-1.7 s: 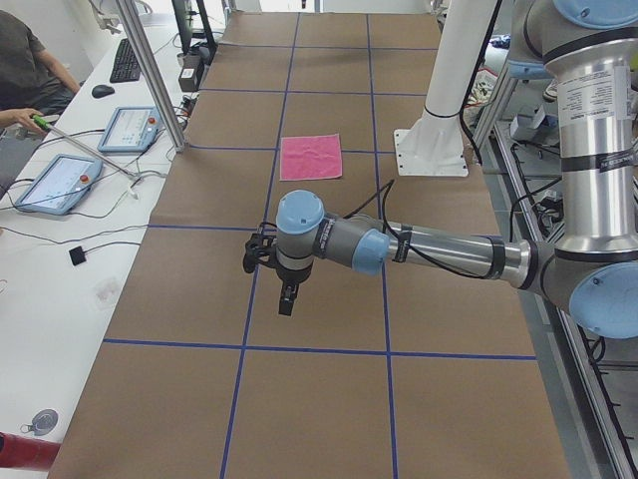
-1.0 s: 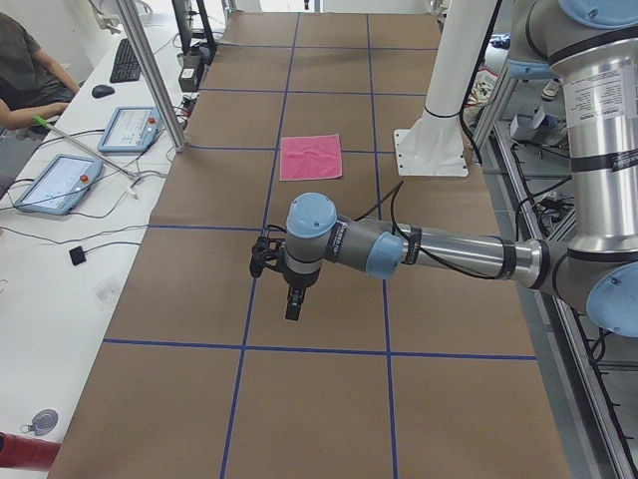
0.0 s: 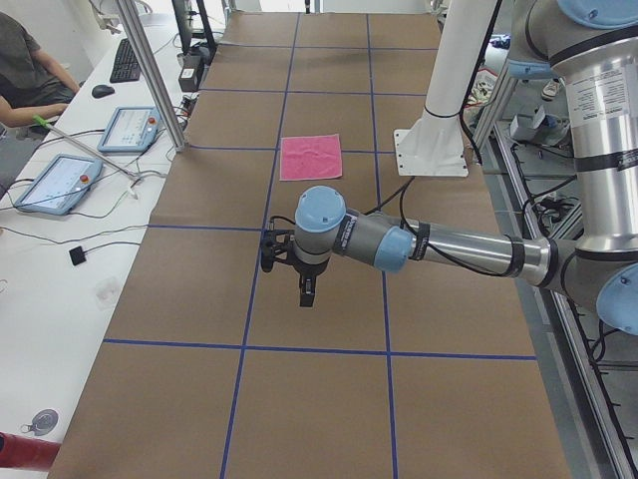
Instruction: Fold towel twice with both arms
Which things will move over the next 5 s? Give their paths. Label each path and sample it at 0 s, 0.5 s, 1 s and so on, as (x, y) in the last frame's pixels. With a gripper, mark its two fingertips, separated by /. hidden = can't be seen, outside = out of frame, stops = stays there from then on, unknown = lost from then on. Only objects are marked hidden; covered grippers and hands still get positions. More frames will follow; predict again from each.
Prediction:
robot's left gripper: (304, 302)/(306, 268) (302, 257)/(297, 226) (305, 209)/(295, 184) (322, 190)/(310, 169) (333, 177)/(321, 157) (339, 173)/(328, 155) stops
robot's right gripper: (309, 14)/(309, 9) (302, 28)/(306, 23) (306, 55)/(313, 51) (324, 87)/(333, 83) (333, 115)/(341, 110) (330, 129)/(340, 123) (329, 134)/(339, 128) (330, 136)/(339, 130) (332, 137)/(339, 133) stops

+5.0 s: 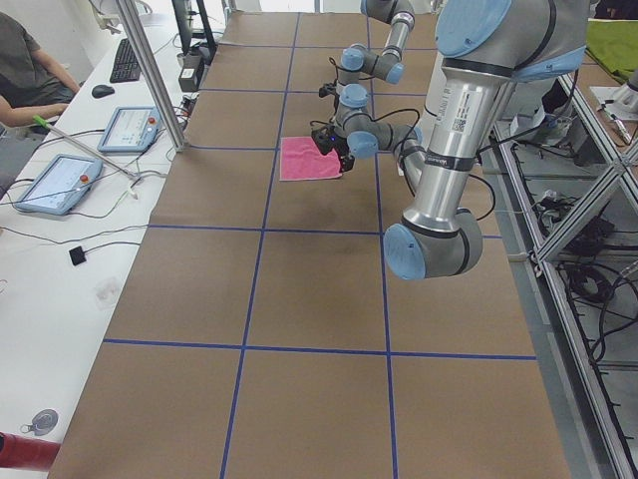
robot's left gripper: (340, 172)/(329, 153) (349, 174)/(337, 156) (349, 174)/(338, 157) (346, 178)/(335, 162) (342, 177)/(333, 162) (339, 177)/(331, 162) (339, 181)/(331, 166) (339, 179)/(333, 169) (339, 181)/(333, 171) stops

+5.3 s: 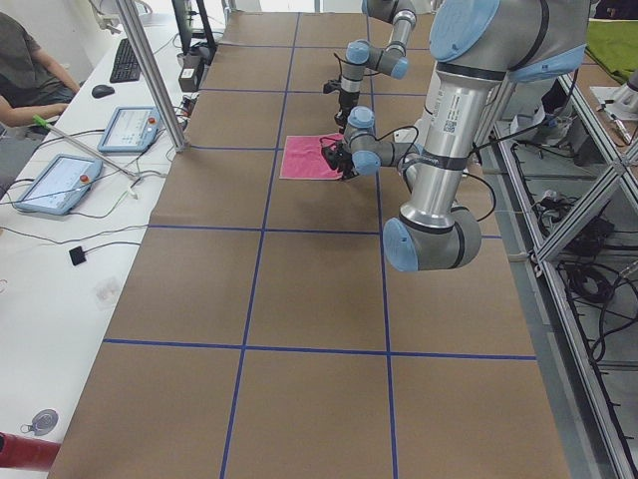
robot's left gripper: (343, 179)/(339, 172) (342, 179)/(339, 174) (340, 175)/(340, 175) (342, 166)/(342, 166) (342, 159)/(342, 158) (323, 157)/(323, 157) (305, 161)/(305, 161) (298, 163)/(298, 163) (295, 165)/(295, 165) (291, 168)/(290, 166) (292, 173)/(282, 160)
robot's right gripper: (341, 134)/(341, 134) (341, 134)/(341, 134) (341, 134)/(341, 134) (343, 128)/(343, 128) (339, 119)/(339, 119) (322, 118)/(322, 118) (311, 123)/(311, 123) (300, 126)/(300, 126) (295, 128)/(295, 128) (288, 129)/(291, 128) (272, 125)/(288, 121)

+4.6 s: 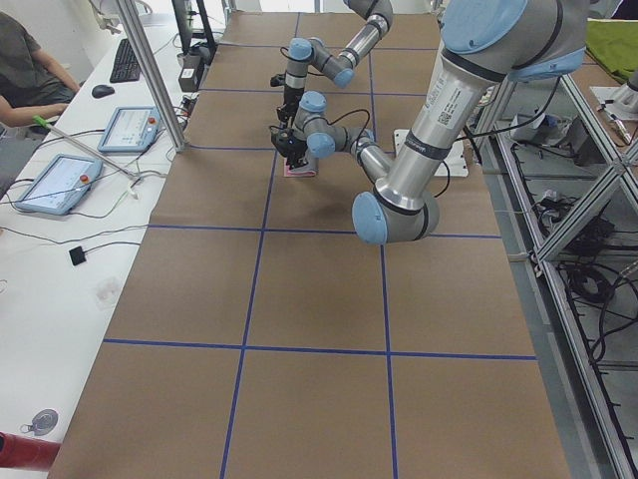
pink and grey towel: (301, 155) (301, 155) (301, 155) (301, 155) (301, 155) (301, 155) (301, 155) (302, 155) (310, 156) (317, 157) (322, 158)
robot's left gripper: (290, 168)/(288, 166) (293, 173)/(282, 158) (297, 171)/(284, 154) stops
robot's right gripper: (286, 129)/(291, 128) (272, 124)/(288, 120) (290, 122)/(306, 118) (305, 131)/(320, 127) (304, 135)/(318, 132) (306, 134)/(314, 133) (310, 132)/(312, 131) (317, 130)/(318, 130) (333, 135)/(335, 135) (347, 143)/(349, 142) (345, 144)/(350, 143)

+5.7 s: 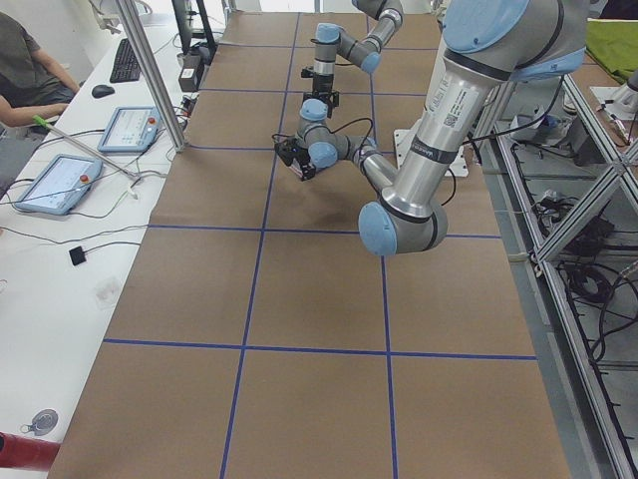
pink and grey towel: (322, 158) (321, 158) (321, 158) (317, 156) (311, 154) (306, 154) (302, 154) (299, 154) stops
robot's left gripper: (303, 180)/(290, 163) (311, 178)/(303, 168) (311, 176)/(308, 172) (303, 168)/(303, 168) (289, 160)/(289, 160) (277, 156)/(276, 155) (277, 153)/(271, 141) (298, 164)/(288, 146) (319, 163)/(309, 148) (327, 167)/(318, 155) (329, 168)/(321, 157)
robot's right gripper: (309, 121)/(328, 119) (305, 119)/(323, 117) (305, 119)/(323, 117) (305, 119)/(323, 117) (305, 118)/(323, 115) (304, 117)/(323, 115) (304, 117)/(322, 114) (303, 116)/(321, 114) (298, 110)/(316, 108) stops

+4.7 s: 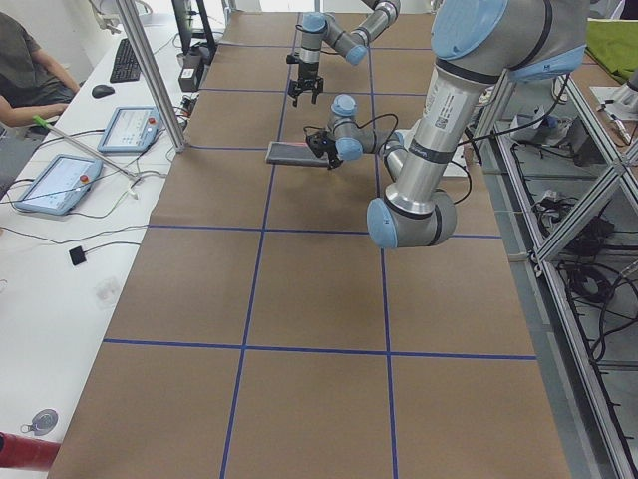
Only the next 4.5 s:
pink and grey towel: (298, 154) (296, 153) (294, 152) (291, 152) (286, 150) (279, 149) (273, 148) (271, 146) stops
robot's left gripper: (329, 168)/(321, 157) (327, 166)/(322, 158) (319, 158)/(319, 157) (302, 148)/(302, 147) (283, 142)/(283, 142) (270, 136)/(270, 136) (262, 134)/(262, 134) (258, 132)/(258, 131) (255, 130)/(255, 130) (254, 131)/(250, 125)

